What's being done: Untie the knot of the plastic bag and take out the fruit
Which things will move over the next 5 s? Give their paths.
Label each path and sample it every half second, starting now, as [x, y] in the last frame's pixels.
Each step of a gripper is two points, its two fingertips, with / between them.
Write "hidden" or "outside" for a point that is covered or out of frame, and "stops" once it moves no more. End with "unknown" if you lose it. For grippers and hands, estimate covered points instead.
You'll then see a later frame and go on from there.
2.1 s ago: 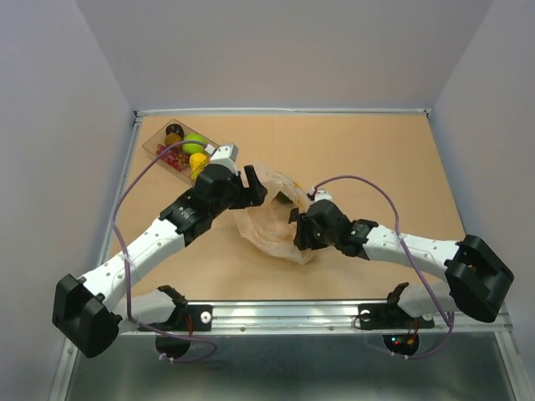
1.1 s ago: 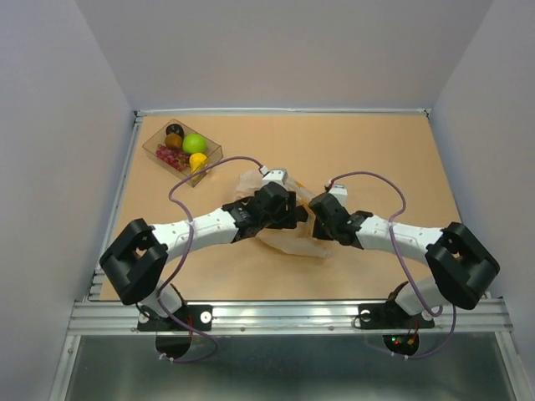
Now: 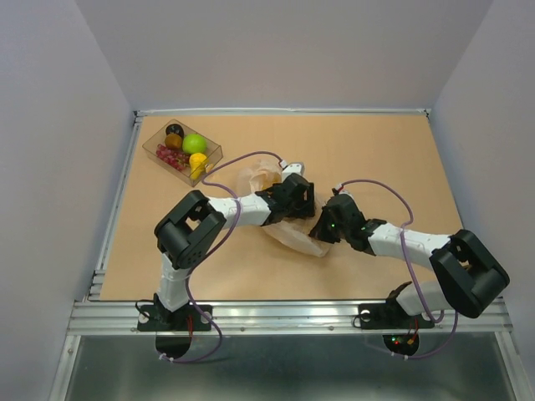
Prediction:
dark green avocado: hidden hidden hidden [288, 193] [289, 195] [289, 195] [289, 195] [286, 193] [283, 194] [282, 209] [281, 214]
robot's left gripper: [291, 209]/[313, 209] [290, 206]/[305, 206] [274, 195]/[289, 196] [205, 146]/[219, 140] [178, 155]/[194, 144] [166, 160]/[187, 145] [211, 176]/[238, 170] [224, 193]/[251, 190] [246, 196]/[272, 198] [254, 197]/[275, 200] [271, 200]/[292, 203]
robot's right gripper: [308, 234]/[308, 234] [308, 234]/[308, 234] [314, 230]/[314, 230] [317, 232]/[317, 232] [316, 231]/[316, 231] [310, 222]/[319, 222] [285, 186]/[308, 174] [267, 182]/[277, 172] [274, 160]/[274, 160] [276, 171]/[276, 171] [295, 176]/[295, 176]

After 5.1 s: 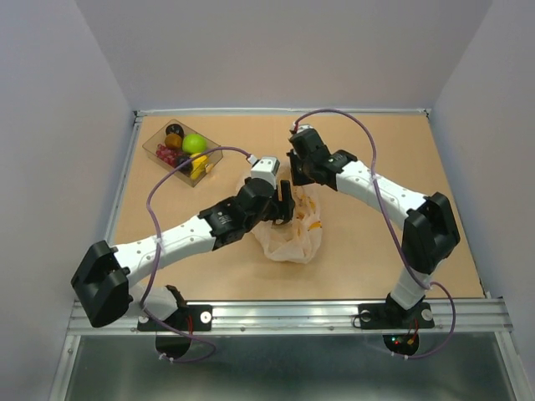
dark green avocado: [281, 214] [280, 216] hidden hidden [282, 215] hidden hidden hidden [172, 143] [168, 149] [166, 150]
robot's left gripper: [272, 200]/[294, 203] [288, 187]/[309, 188] [262, 213]/[285, 208] [261, 217]/[286, 211] [261, 210]/[285, 201] [265, 215]/[285, 209] [257, 187]/[279, 182] [184, 151]/[204, 139] [155, 143]/[171, 131] [152, 153]/[173, 139] [151, 151]/[173, 136]
robot's right gripper: [296, 178]/[296, 178] [297, 183]/[297, 183] [301, 193]/[301, 193] [302, 199]/[302, 199] [310, 207]/[310, 207] [310, 207]/[310, 207] [314, 208]/[314, 208] [316, 210]/[316, 210] [314, 210]/[314, 210] [314, 210]/[314, 210] [312, 201]/[312, 201]

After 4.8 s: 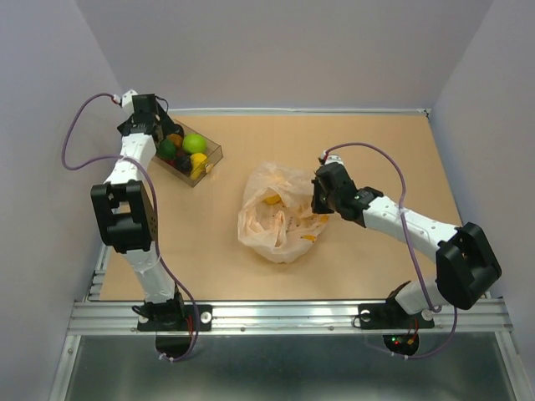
translucent plastic bag: [280, 213] [284, 213] [287, 214] [287, 211] [293, 201] [303, 211] [316, 207] [312, 207] [307, 206] [303, 205] [295, 209]
yellow bell pepper: [274, 195] hidden hidden hidden [297, 191] [299, 201] [306, 199] hidden hidden hidden hidden
robot's left gripper: [145, 146]/[166, 131] [228, 160]/[255, 158] [272, 205]/[292, 213] [269, 200]/[291, 206] [264, 196]/[288, 199] [272, 200]/[295, 206] [285, 194]/[309, 205] [285, 186]/[309, 195] [287, 189]/[306, 197] [278, 195]/[293, 201] [272, 209]/[287, 213]
robot's right gripper: [313, 204]/[313, 204] [313, 199]/[313, 199] [311, 182]/[311, 182] [305, 182]/[305, 182] [299, 164]/[299, 164] [322, 202]/[322, 202] [335, 199]/[335, 199] [326, 205]/[326, 205] [320, 213]/[320, 213] [324, 205]/[324, 205] [321, 199]/[321, 199]

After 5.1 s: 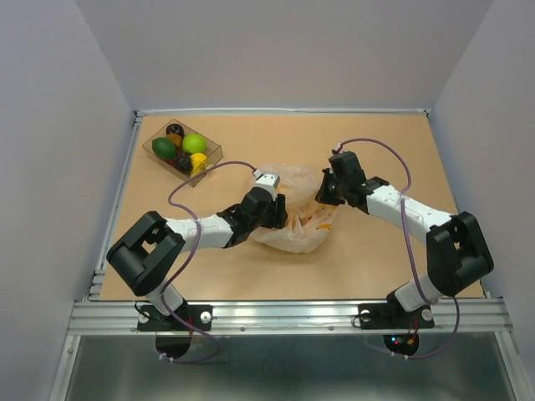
translucent plastic bag: [293, 210] [291, 208] [290, 208] [285, 211] [282, 211] [282, 207] [279, 205] [280, 203] [283, 202] stops
yellow bell pepper: hidden [272, 213] [270, 213] [271, 212] [272, 210] [272, 206] [272, 202] [269, 197] [272, 196] stops
robot's left gripper: [269, 212]/[285, 215] [257, 219]/[278, 222] [263, 220]/[268, 222] [263, 212]/[268, 214] [257, 209]/[270, 212] [250, 202]/[275, 205] [260, 183]/[283, 183] [250, 180]/[271, 175] [259, 175]/[282, 172] [257, 189]/[282, 192] [257, 191]/[281, 196]
robot's right gripper: [319, 197]/[319, 197] [325, 190]/[325, 190] [327, 186]/[327, 186] [302, 185]/[324, 181] [279, 190]/[298, 171] [283, 176]/[306, 161] [285, 207]/[301, 198] [292, 243]/[304, 239] [291, 241]/[303, 238] [288, 235]/[300, 231] [288, 189]/[311, 179]

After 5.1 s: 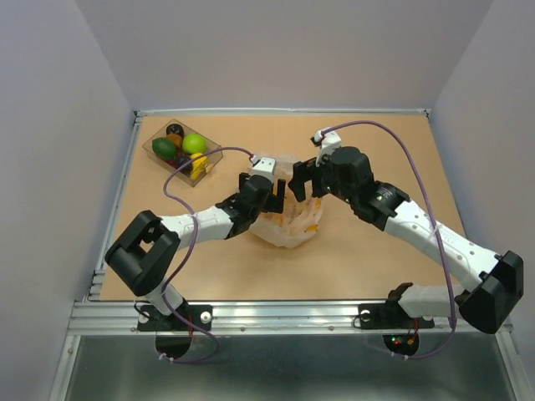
translucent plastic bag: [285, 202] [285, 201] [284, 200] [280, 199] [279, 199] [278, 200] [273, 205] [276, 206] [282, 202] [285, 203] [300, 201]
yellow bell pepper: [274, 192] [276, 190] [278, 189] hidden hidden [263, 205] [262, 176] [229, 135] hidden hidden [195, 150]
robot's left gripper: [257, 192]/[281, 197] [258, 190]/[282, 195] [259, 188]/[283, 193] [263, 182]/[286, 185] [266, 181]/[287, 183] [253, 199]/[274, 200] [251, 179]/[272, 180] [206, 133]/[226, 124] [186, 150]/[205, 141] [181, 150]/[204, 141] [176, 139]/[201, 127]
robot's right gripper: [290, 182]/[314, 171] [290, 175]/[312, 161] [296, 162]/[296, 162] [293, 163]/[293, 163] [293, 163]/[293, 163] [301, 159]/[301, 159] [301, 168]/[301, 168] [316, 181]/[316, 181] [324, 184]/[324, 184] [328, 187]/[328, 187] [350, 175]/[350, 175]

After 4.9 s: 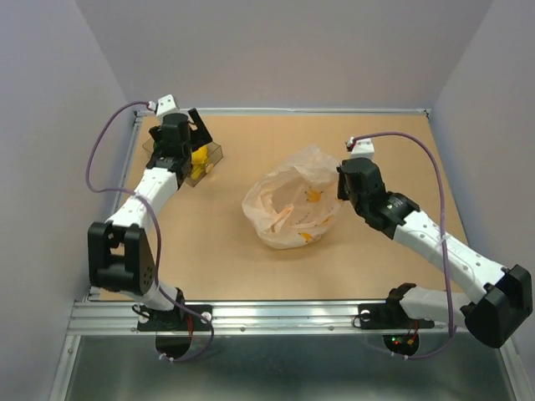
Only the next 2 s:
translucent plastic bag: [293, 200] [345, 208] [357, 207] stops
robot's left gripper: [178, 142]/[203, 131] [128, 182]/[153, 162] [107, 215]/[133, 195] [95, 218]/[122, 198] [98, 216]/[124, 195]
robot's right gripper: [344, 178]/[344, 178] [372, 181]/[390, 184] [402, 176]/[435, 186] [426, 188]/[458, 199] [415, 185]/[447, 196]

